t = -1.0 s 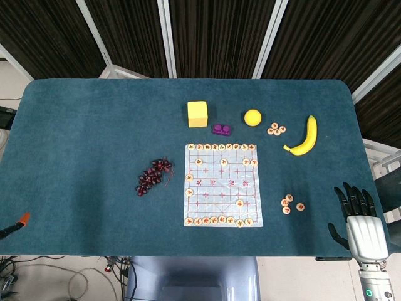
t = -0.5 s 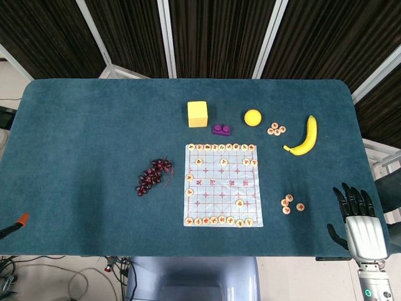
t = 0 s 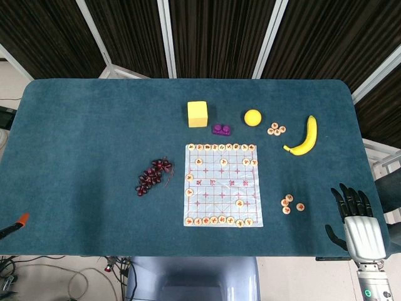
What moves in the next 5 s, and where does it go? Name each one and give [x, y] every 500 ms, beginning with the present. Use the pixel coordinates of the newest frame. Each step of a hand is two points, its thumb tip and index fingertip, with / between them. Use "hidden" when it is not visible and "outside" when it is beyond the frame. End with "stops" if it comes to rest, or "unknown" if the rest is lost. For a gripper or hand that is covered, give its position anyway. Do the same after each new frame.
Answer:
right robot hand: [326, 226]/[332, 189] [299, 212]/[295, 174] [249, 200]/[236, 167] [234, 188]/[226, 161] [229, 173]/[225, 150] [227, 169]/[225, 149] [225, 170]/[223, 153] stops

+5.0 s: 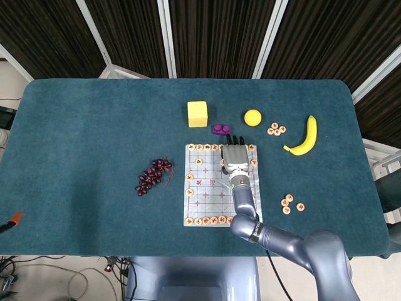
round wooden Chinese chess piece: [224, 162] [224, 162] [223, 162] [227, 161] [233, 161] [237, 161] [238, 162] [238, 162] [237, 162] hidden [237, 162]
right robot hand: [224, 167]/[222, 156] [223, 166]/[222, 156] [223, 166]/[222, 156] [226, 165]/[225, 155] [233, 165]/[231, 155] [236, 165]/[235, 155] [238, 166]/[236, 156] [238, 166]/[237, 156] [236, 166]/[234, 153] [233, 165]/[231, 143] [265, 167]/[264, 136]

